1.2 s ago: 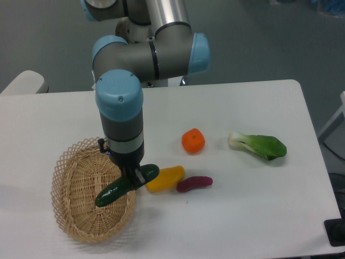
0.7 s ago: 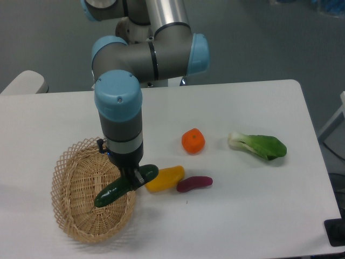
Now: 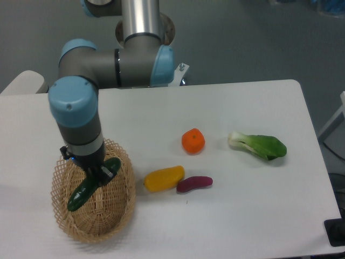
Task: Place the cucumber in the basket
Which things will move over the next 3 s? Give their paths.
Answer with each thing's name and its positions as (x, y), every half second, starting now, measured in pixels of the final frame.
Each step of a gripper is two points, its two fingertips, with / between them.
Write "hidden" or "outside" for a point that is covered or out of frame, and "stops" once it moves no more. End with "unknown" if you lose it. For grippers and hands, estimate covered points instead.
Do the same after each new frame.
dark green cucumber: (93, 184) (93, 186) (94, 189) (93, 189) (95, 192) stops
gripper: (97, 183)/(93, 180) (97, 184)/(92, 183) (97, 189)/(92, 188) (98, 188)/(89, 185) (104, 191)/(75, 183) (127, 210)/(96, 198) (205, 195)/(179, 174)

